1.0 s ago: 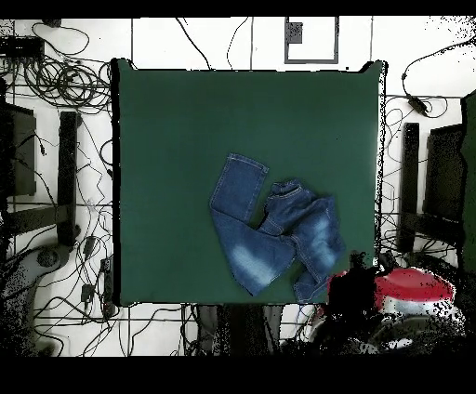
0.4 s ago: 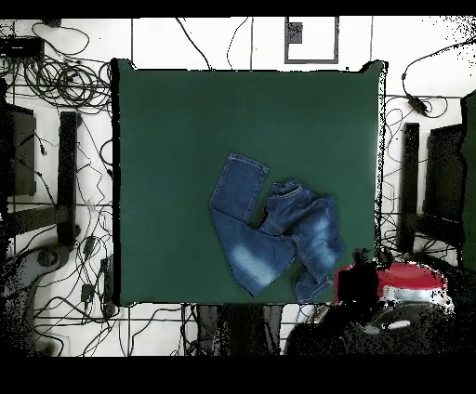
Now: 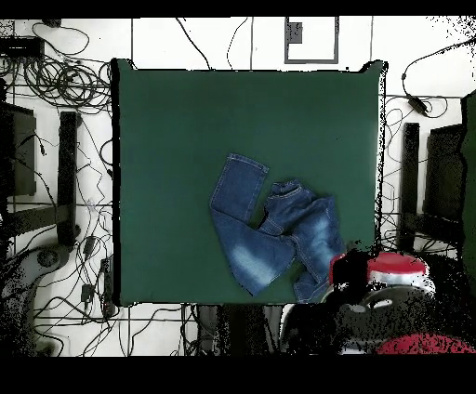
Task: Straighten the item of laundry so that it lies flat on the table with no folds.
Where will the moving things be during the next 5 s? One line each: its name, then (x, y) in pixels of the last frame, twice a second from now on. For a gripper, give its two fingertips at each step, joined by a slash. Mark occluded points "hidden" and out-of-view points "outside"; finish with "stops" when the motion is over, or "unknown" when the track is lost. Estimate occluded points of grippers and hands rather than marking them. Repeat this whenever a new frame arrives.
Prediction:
gripper: (388, 253)/(386, 282) (379, 236)/(377, 263) (372, 239)/(371, 264) (385, 248)/(383, 273) (412, 288)/(410, 318) outside outside outside outside outside outside

